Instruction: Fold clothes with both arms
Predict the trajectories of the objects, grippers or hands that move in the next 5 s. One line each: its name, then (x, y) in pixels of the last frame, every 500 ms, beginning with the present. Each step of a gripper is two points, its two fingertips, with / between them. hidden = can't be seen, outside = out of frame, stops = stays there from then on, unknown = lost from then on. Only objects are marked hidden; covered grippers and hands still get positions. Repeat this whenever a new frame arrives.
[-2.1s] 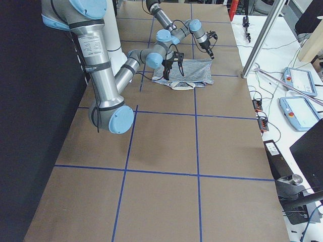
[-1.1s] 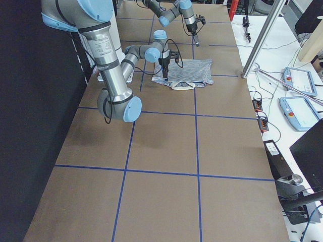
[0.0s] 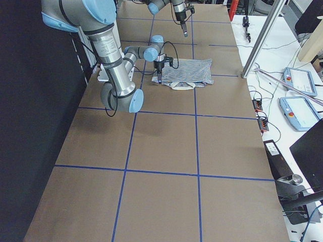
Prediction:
robot's left gripper: (185, 33)/(186, 38) (185, 33)/(186, 38) (184, 34)/(185, 38) (182, 35)/(184, 39) (182, 35)/(183, 39) (182, 35)/(183, 39) (182, 34)/(183, 38) (181, 34)/(183, 38) (181, 34)/(183, 38) (182, 33)/(183, 37) (180, 29)/(181, 33)
robot's right gripper: (160, 77)/(160, 84) (159, 79)/(159, 85) (160, 82)/(161, 88) (162, 88)/(163, 94) (171, 79)/(173, 85) (173, 78)/(175, 83) (171, 80)/(173, 86) (174, 84)/(176, 90) (181, 86)/(184, 92) (194, 74)/(198, 80) (195, 75)/(199, 81)

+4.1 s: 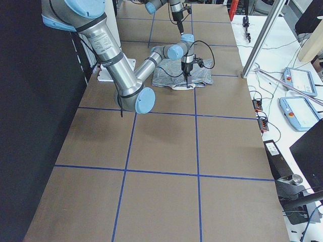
robot's left gripper: (181, 34)/(183, 38) (182, 32)/(182, 36) (180, 29)/(181, 33) stops
robot's right gripper: (185, 82)/(188, 88) (196, 74)/(199, 79) (195, 77)/(198, 82) (193, 80)/(197, 86) (195, 83)/(199, 88) (203, 89)/(209, 95) (207, 79)/(212, 86) (202, 77)/(206, 84) (201, 81)/(205, 87) (203, 82)/(208, 89) (206, 87)/(211, 93)

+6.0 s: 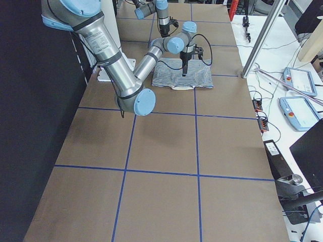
robot's left gripper: (165, 44)/(168, 48) (158, 52)/(163, 58) (157, 55)/(162, 60) (156, 55)/(161, 61) (156, 56)/(160, 61) (156, 57)/(160, 61) (157, 60)/(157, 60) (155, 59)/(155, 59) (155, 58)/(155, 58) (157, 57)/(157, 57) (158, 56)/(158, 56)
robot's right gripper: (184, 68)/(184, 76) (173, 68)/(171, 77) (171, 68)/(169, 77) (171, 67)/(169, 76) (170, 67)/(169, 76) (170, 67)/(169, 76) (170, 67)/(169, 76) (170, 67)/(169, 76) (169, 67)/(167, 75) (163, 67)/(159, 75) (161, 69)/(153, 75)

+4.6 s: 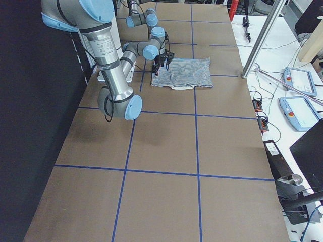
robot's left gripper: (157, 56)/(157, 56) (158, 56)/(158, 56) (158, 56)/(158, 56) (158, 55)/(158, 55) (158, 55)/(158, 55) (158, 55)/(158, 55) (158, 55)/(158, 55) (157, 55)/(158, 55) (151, 53)/(151, 53) (147, 52)/(147, 52) (152, 50)/(152, 51)
robot's right gripper: (162, 67)/(157, 75) (162, 70)/(153, 75) (162, 72)/(153, 76) (161, 75)/(151, 79) (159, 77)/(150, 81) (157, 78)/(151, 81) (156, 79)/(154, 80) (156, 76)/(155, 76) (154, 73)/(153, 73) (149, 72)/(148, 72) (155, 71)/(154, 71)

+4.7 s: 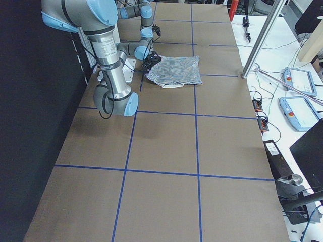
striped shirt: (175, 71) (178, 71) (181, 71) (184, 71) stops
robot's left gripper: (147, 51)/(148, 52) (155, 50)/(155, 50) (161, 50)/(161, 50) (184, 49)/(184, 49) (200, 44)/(203, 47) (198, 41)/(203, 45) (197, 35)/(202, 40) stops
robot's right gripper: (150, 71)/(150, 72) (158, 71)/(157, 71) (166, 69)/(166, 70) (188, 69)/(187, 70) (208, 70)/(203, 76) (207, 66)/(201, 73) (194, 66)/(192, 73) (189, 71)/(190, 76) (189, 75)/(191, 80) (188, 73)/(190, 78) (185, 74)/(188, 80)

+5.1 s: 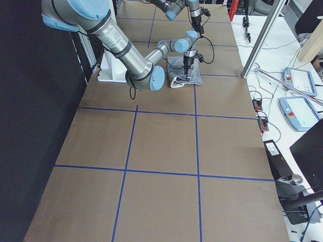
robot's left gripper: (197, 35)/(201, 39) (197, 35)/(201, 39) (197, 33)/(201, 37) (200, 22)/(202, 26) outside/(204, 4) outside outside outside/(185, 1) stops
robot's right gripper: (185, 75)/(188, 80) (195, 79)/(198, 84) (208, 79)/(212, 85) (220, 87)/(225, 96) (223, 121)/(230, 136) (199, 161)/(203, 181) (182, 167)/(183, 187) (183, 162)/(184, 181) (185, 159)/(186, 177) (187, 156)/(187, 174) (187, 156)/(187, 174)

